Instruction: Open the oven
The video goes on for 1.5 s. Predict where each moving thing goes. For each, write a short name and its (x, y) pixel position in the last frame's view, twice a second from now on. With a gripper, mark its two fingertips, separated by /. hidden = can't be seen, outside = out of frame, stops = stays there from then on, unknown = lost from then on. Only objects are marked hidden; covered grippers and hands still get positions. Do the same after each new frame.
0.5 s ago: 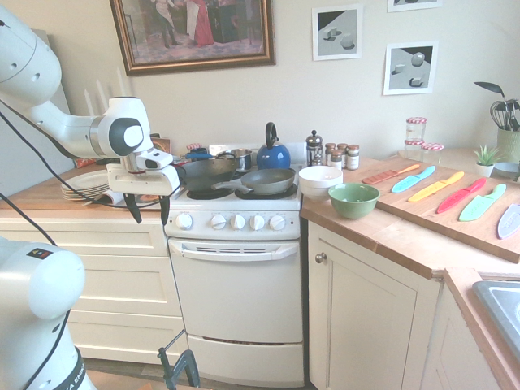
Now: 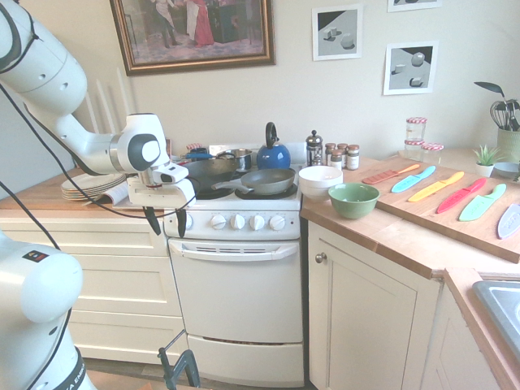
robot gripper: (158, 234)/(182, 237) (192, 251)/(213, 254) (199, 252)/(221, 254) (206, 252)/(227, 253)

